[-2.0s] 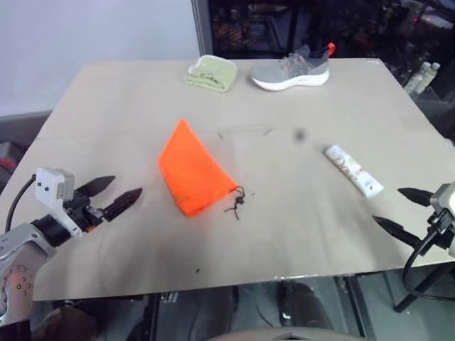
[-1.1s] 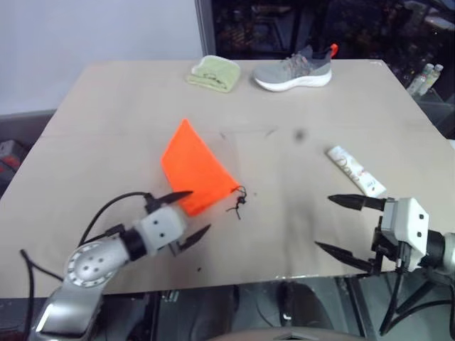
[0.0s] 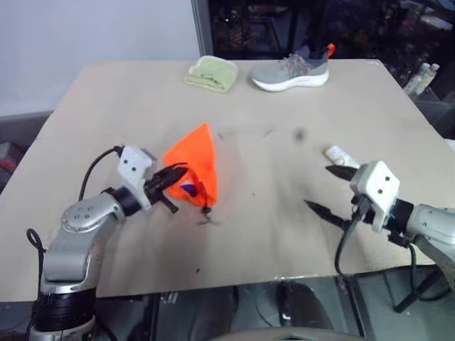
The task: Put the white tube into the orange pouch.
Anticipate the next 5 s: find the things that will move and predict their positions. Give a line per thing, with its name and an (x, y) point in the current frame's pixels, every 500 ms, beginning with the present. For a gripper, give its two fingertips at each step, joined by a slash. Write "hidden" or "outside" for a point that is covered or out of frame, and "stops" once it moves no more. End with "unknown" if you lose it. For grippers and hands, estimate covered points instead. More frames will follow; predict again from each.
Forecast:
orange drawstring pouch: (192, 166) (195, 166) (197, 162) (198, 162) (200, 162) (200, 162) (200, 162) (198, 164) stops
white Dove tube: (354, 171) (354, 171) (354, 171) (351, 170) (351, 169) (350, 169) (352, 163) (350, 160) (349, 157) (344, 149) (332, 149)
left gripper: (187, 164)/(188, 169) (196, 158)/(200, 163) (198, 154)/(202, 158) (215, 148)/(218, 153) (214, 150)/(217, 155) (213, 153)/(216, 157) (214, 154)/(217, 158) stops
right gripper: (325, 168)/(304, 200) (353, 171)/(331, 180) (355, 163)/(345, 173) (307, 163)/(296, 175) (338, 167)/(325, 178) (367, 173)/(351, 185) (365, 166)/(357, 175) (364, 162)/(358, 171) (366, 153)/(362, 163) (357, 139)/(354, 152) (344, 144)/(342, 154)

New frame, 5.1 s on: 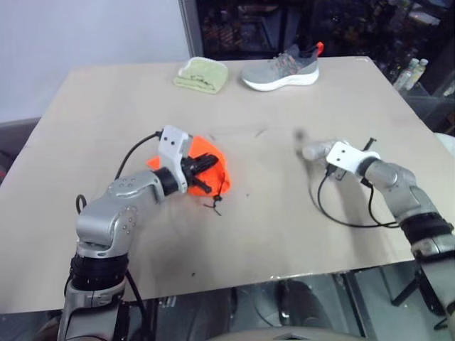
white Dove tube: (330, 150) (324, 158) (319, 168) (314, 178) (313, 178) (313, 177) (312, 178) (308, 184) (282, 189) (249, 193) (247, 191)
left gripper: (215, 156)/(218, 160) (216, 153)/(219, 157) (216, 149)/(219, 153) (217, 145)/(220, 149) (219, 146)/(222, 151) (221, 149)/(224, 153) (222, 150)/(225, 155) (223, 152)/(226, 156) (223, 150)/(226, 154) (223, 149)/(226, 153) (226, 161)/(230, 165)
right gripper: (341, 146)/(340, 156) (335, 153)/(334, 163) (330, 163)/(329, 173) (324, 172)/(323, 183) (320, 172)/(319, 184) (318, 173)/(316, 185) (318, 175)/(315, 185) (314, 180)/(311, 190) (290, 185)/(284, 197) (258, 191)/(252, 202) (255, 190)/(248, 199)

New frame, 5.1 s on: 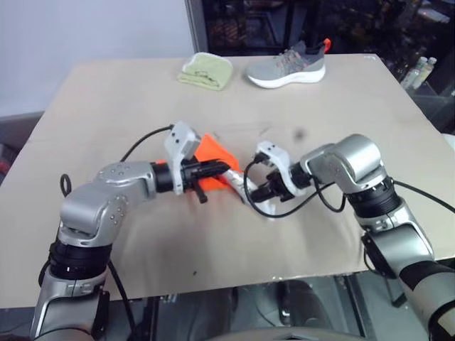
orange drawstring pouch: (203, 165) (208, 169) (210, 169) (213, 166) (229, 133) (232, 131) (227, 144) stops
white Dove tube: (247, 190) (239, 183) (235, 175) (232, 168) (235, 137) (230, 137) (225, 150) stops
left gripper: (227, 163)/(230, 168) (231, 162)/(234, 166) (228, 153)/(231, 156) (228, 141)/(231, 144) (219, 106)/(222, 110) (220, 102)/(223, 105) (227, 109)/(230, 112) (229, 105)/(232, 108) (232, 103)/(234, 106) stops
right gripper: (254, 190)/(247, 198) (245, 181)/(240, 188) (242, 170)/(238, 175) (252, 146)/(240, 157) (293, 117)/(267, 133) (281, 126)/(256, 146) (260, 138)/(236, 159) (259, 139)/(232, 157) (250, 143)/(227, 156) (228, 150)/(220, 155) (218, 150)/(215, 153)

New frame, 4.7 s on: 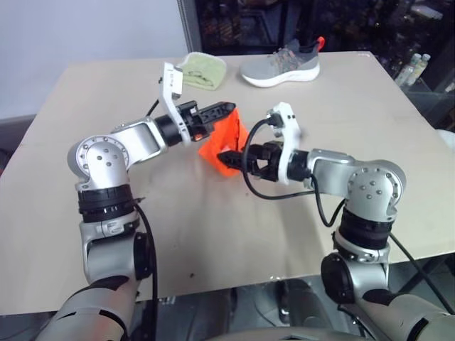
orange drawstring pouch: (225, 143) (225, 143) (225, 143) (225, 146) (235, 161) (241, 163) (244, 164) (244, 165) (242, 164) (241, 163) (245, 165)
white Dove tube: (226, 148) (226, 148) hidden (229, 153) (240, 167) (244, 172) (247, 174) (247, 174) (246, 171) (245, 170) (249, 174)
left gripper: (233, 103)/(236, 106) (234, 103)/(237, 106) (235, 103)/(237, 106) (233, 107)/(236, 110) (240, 146)/(247, 158) (252, 152)/(256, 168) (270, 150)/(272, 167) (273, 152)/(274, 159) (271, 145)/(273, 148) (268, 141)/(271, 144) (265, 144)/(270, 158)
right gripper: (220, 152)/(217, 156) (216, 149)/(213, 151) (219, 144)/(216, 146) (248, 139)/(246, 143) (264, 139)/(262, 142) (273, 146)/(271, 149) (272, 153)/(269, 158) (277, 149)/(272, 156) (273, 159)/(263, 171) (268, 161)/(264, 167) (284, 148)/(281, 153)

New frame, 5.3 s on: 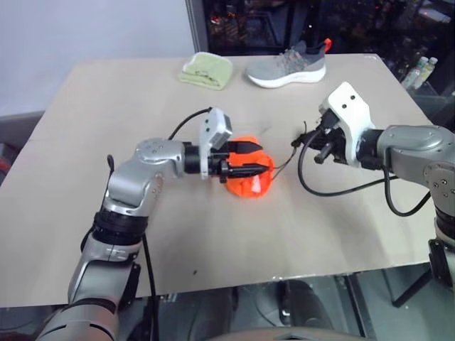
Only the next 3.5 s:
orange drawstring pouch: (247, 167) (246, 168) (245, 170) (241, 167) (246, 151) (253, 131) (263, 127) (269, 139)
left gripper: (263, 147)/(270, 168) (280, 141)/(285, 155) (296, 136)/(299, 143) (279, 154)/(282, 160) (270, 129)/(274, 136) (267, 94)/(271, 99) (271, 110)/(274, 115) (282, 169)/(285, 175)
right gripper: (296, 139)/(293, 143) (296, 136)/(293, 141) (297, 131)/(294, 136) (307, 109)/(304, 113) outside outside outside (384, 151)/(382, 155)

